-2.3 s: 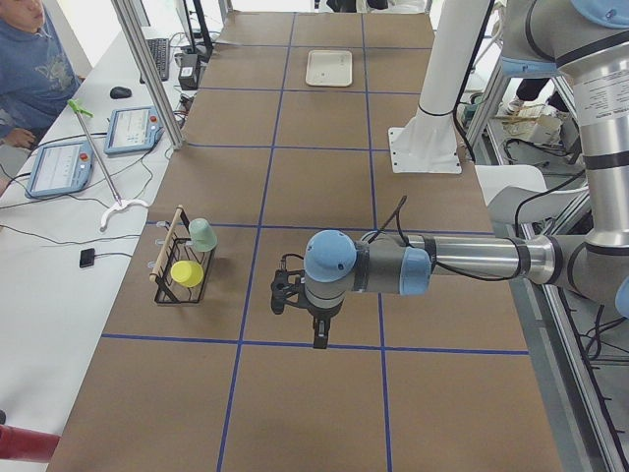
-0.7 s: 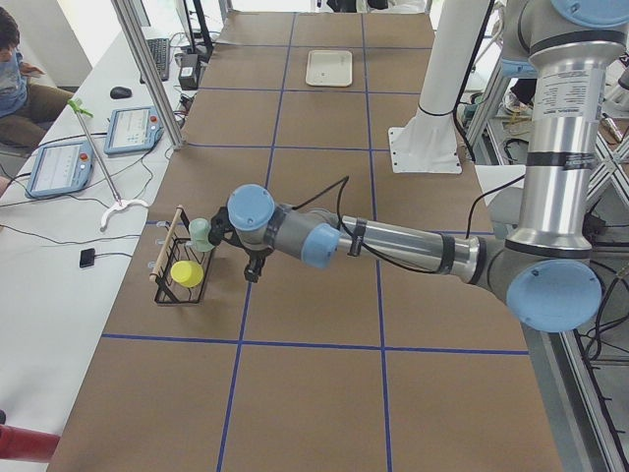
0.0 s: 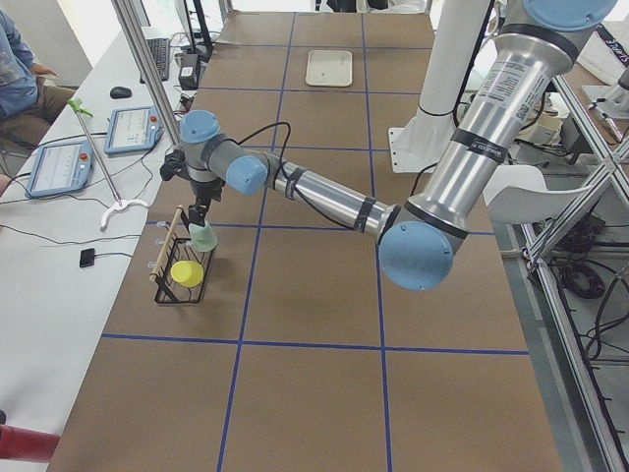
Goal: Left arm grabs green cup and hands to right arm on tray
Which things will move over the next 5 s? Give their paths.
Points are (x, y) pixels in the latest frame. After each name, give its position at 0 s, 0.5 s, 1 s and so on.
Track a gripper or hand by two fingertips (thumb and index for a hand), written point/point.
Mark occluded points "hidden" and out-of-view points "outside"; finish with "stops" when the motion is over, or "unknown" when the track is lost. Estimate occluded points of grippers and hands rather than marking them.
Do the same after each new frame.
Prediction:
pale green cup: (202, 235) (202, 235) (202, 234) (201, 232) (201, 230) (205, 219) (227, 178) (249, 139) (273, 104) (296, 69) (315, 40)
hand on the left: outside (44, 89)/(48, 95) (44, 95)/(48, 101) (44, 103)/(48, 109) (43, 111)/(47, 117) stops
hand on the right: (47, 75)/(58, 74) (39, 81)/(46, 82) (38, 84)/(45, 87) (43, 87)/(50, 89) (48, 90)/(55, 91) stops
robot's left gripper: (198, 224)/(213, 202) (186, 226)/(200, 205) (194, 232)/(206, 211) (197, 235)/(208, 215) (197, 232)/(205, 218) (198, 223)/(206, 208) (218, 193)/(225, 178) (249, 142)/(249, 125) (279, 102)/(274, 83) (307, 67)/(299, 49) (325, 53)/(316, 35)
robot's right gripper: (318, 12)/(318, 4) (318, 12)/(318, 5) (318, 12)/(317, 5) (318, 13)/(318, 6) (318, 13)/(318, 6) (318, 13)/(318, 6) (317, 14)/(316, 7) (316, 17)/(314, 14) (304, 18)/(302, 17) (298, 22)/(298, 25) (301, 22)/(303, 27)

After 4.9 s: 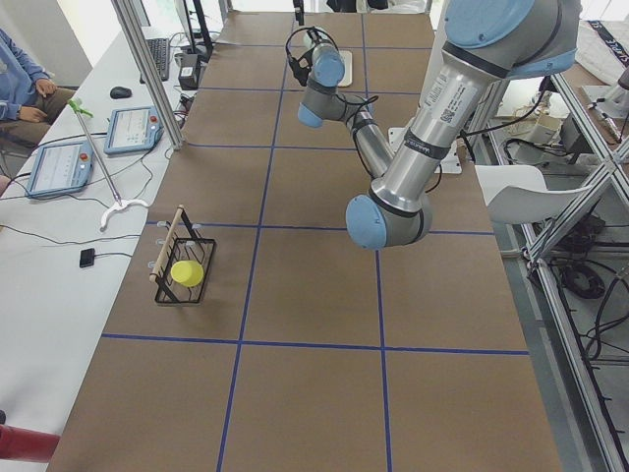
pale green cup: (314, 41) (318, 36) (321, 31) (321, 27) (320, 23) (323, 22) (327, 20) (329, 19) (331, 19) (330, 23) (327, 30)
robot's left gripper: (323, 54)/(315, 37) (325, 48)/(316, 31) (329, 46)/(319, 30) (329, 43)/(318, 27) (330, 40)/(319, 25) (335, 40)/(324, 25) (338, 37)/(327, 23) (339, 35)/(328, 21) (338, 37)/(326, 23) (339, 41)/(322, 22) (328, 47)/(311, 26)
robot's right gripper: (300, 21)/(302, 26) (301, 33)/(306, 41) (307, 28)/(315, 43) (314, 23)/(321, 41) (326, 23)/(330, 43) (328, 23)/(332, 44) (328, 24)/(332, 44) (333, 23)/(335, 38) (335, 28)/(335, 31) (334, 27)/(335, 29) (331, 34)/(331, 35)

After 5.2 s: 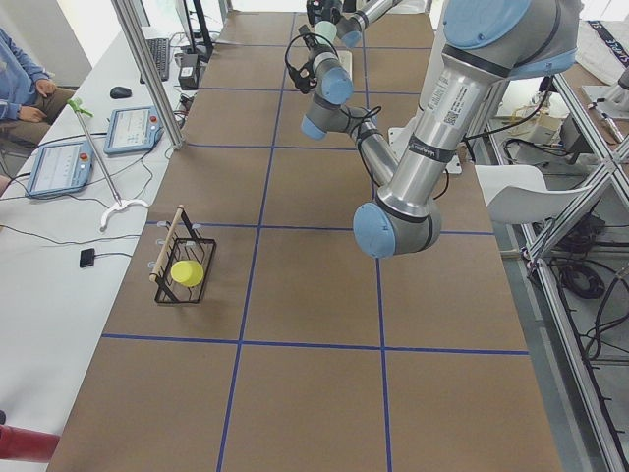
pale green cup: (325, 32) hidden hidden hidden hidden hidden hidden hidden (326, 60) stops
robot's left gripper: (321, 52)/(306, 29) (302, 75)/(293, 47) (288, 97)/(282, 70) (288, 117)/(284, 93) (289, 123)/(285, 100) (290, 124)/(286, 100) (291, 123)/(287, 99) (290, 130)/(287, 106) (299, 180)/(304, 157) (300, 248)/(312, 222) (309, 278)/(321, 249)
robot's right gripper: (328, 40)/(328, 41) (314, 49)/(314, 50) (308, 38)/(308, 38) (310, 43)/(310, 43) (321, 44)/(321, 44) (329, 49)/(329, 49) (327, 51)/(327, 51) (323, 41)/(322, 35) (318, 21)/(317, 15) (320, 8)/(319, 2) (319, 7)/(317, 0)

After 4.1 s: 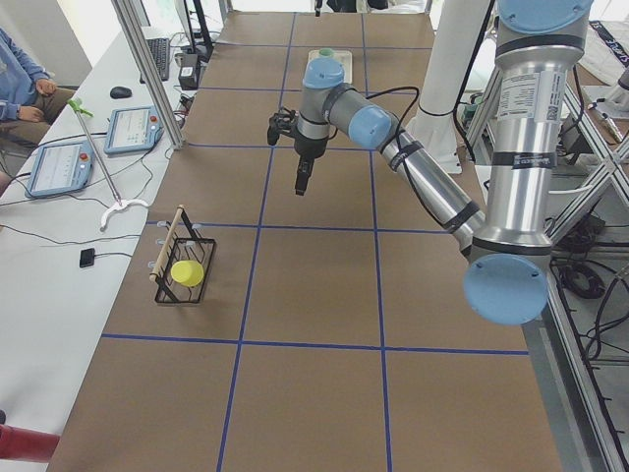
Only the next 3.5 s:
robot's left gripper: (299, 191)/(305, 168) (301, 255)/(314, 228) (310, 281)/(321, 252) (313, 295)/(323, 263) (297, 306)/(306, 273) (285, 310)/(294, 276) stops
robot's right gripper: (318, 18)/(318, 12) (320, 8)/(319, 2) (319, 8)/(317, 1) (322, 5)/outside (323, 2)/outside stops

